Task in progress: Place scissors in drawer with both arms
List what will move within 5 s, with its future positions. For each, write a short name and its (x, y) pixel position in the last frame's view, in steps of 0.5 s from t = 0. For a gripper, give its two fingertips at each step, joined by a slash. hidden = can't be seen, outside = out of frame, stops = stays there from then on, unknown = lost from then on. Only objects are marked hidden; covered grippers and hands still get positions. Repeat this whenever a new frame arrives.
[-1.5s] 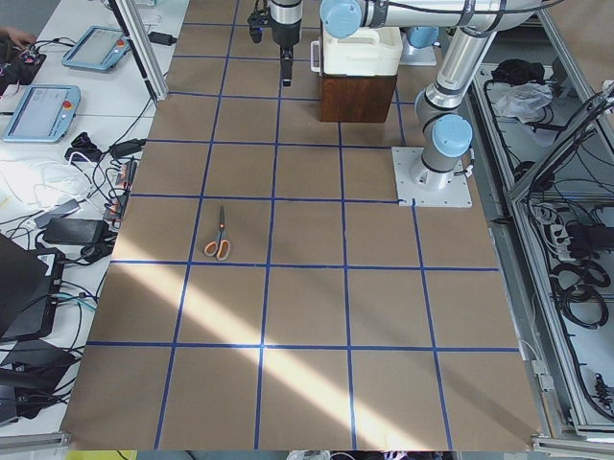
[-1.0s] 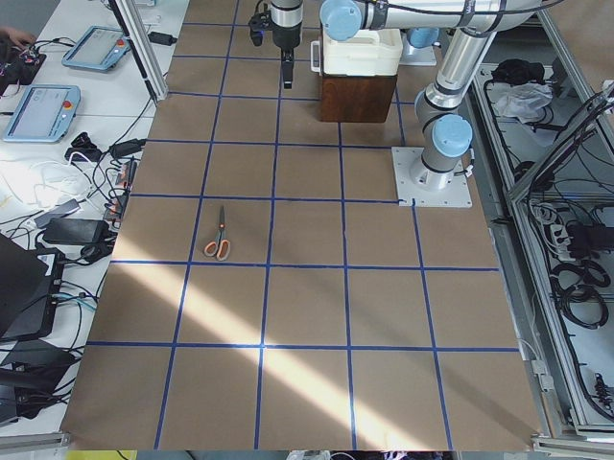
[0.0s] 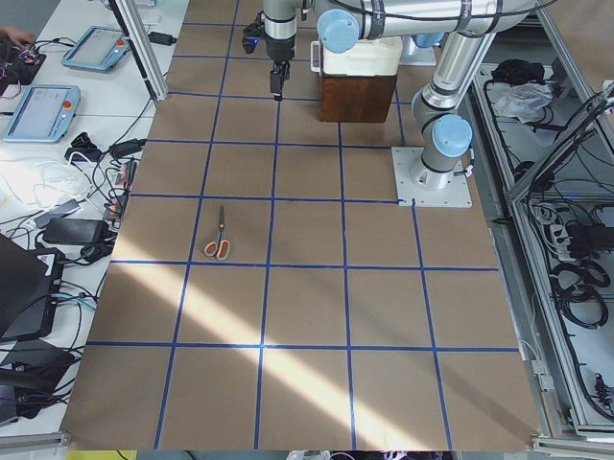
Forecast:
robot's left gripper: (280, 100)/(286, 80) (269, 134)/(283, 114) (254, 165)/(274, 146) (237, 193)/(261, 178) (225, 215)/(251, 203) (209, 228)/(237, 221) (203, 235)/(230, 230) stops
robot's right gripper: (303, 22)/(286, 17) (310, 31)/(288, 32) (312, 45)/(290, 51) (311, 55)/(291, 61) (313, 55)/(293, 62) (313, 53)/(294, 59) (313, 54)/(295, 64) (315, 57)/(298, 68) (314, 55)/(297, 66) (318, 54)/(301, 65) (317, 61)/(303, 70)

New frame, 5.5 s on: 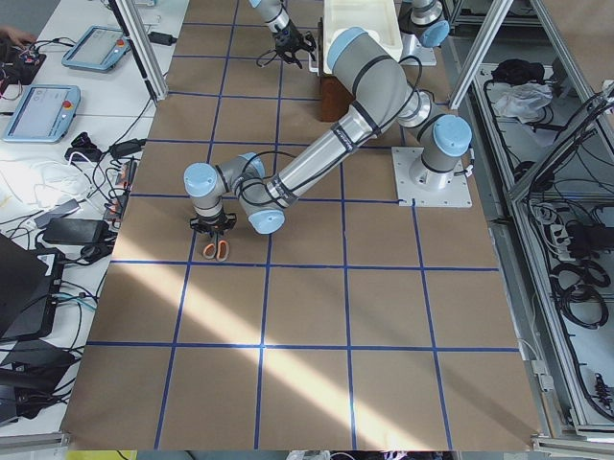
orange-handled scissors: (216, 238) (216, 222) (215, 206) (217, 185) (225, 147) (245, 119) (264, 90) (280, 73) (293, 62) (300, 62) (304, 66)
wooden drawer with white handle: (342, 62) (328, 63) (314, 63) (301, 64) (294, 67) stops
robot's left gripper: (213, 234)/(224, 233) (212, 230)/(221, 229) (212, 214)/(221, 213) (215, 180)/(224, 179) (223, 143)/(232, 142) (240, 111)/(249, 110) (260, 85)/(268, 84) (277, 71)/(284, 69) (290, 61)/(297, 59) (297, 66)/(304, 64) (301, 64)/(309, 61)
robot's right gripper: (316, 62)/(303, 69) (306, 62)/(296, 68) (290, 66)/(279, 71) (271, 68)/(261, 71) (263, 68)/(252, 71) (262, 53)/(247, 54) (269, 18)/(247, 13) outside outside outside outside

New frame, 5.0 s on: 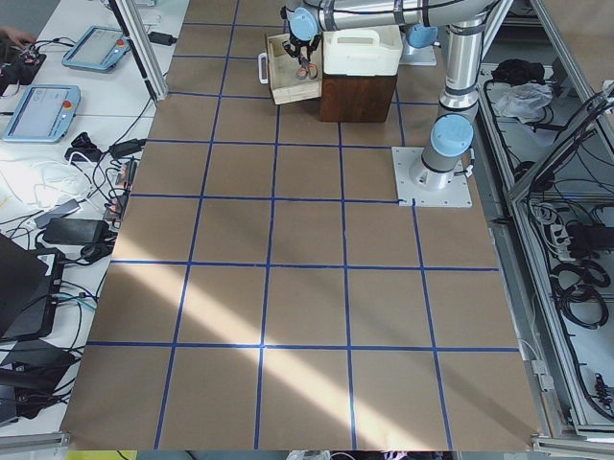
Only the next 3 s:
robot's left gripper: (301, 64)/(308, 62) (294, 60)/(315, 53) (292, 50)/(311, 39) (282, 48)/(296, 32) (275, 60)/(282, 42) (280, 77)/(281, 57) (282, 85)/(281, 65)

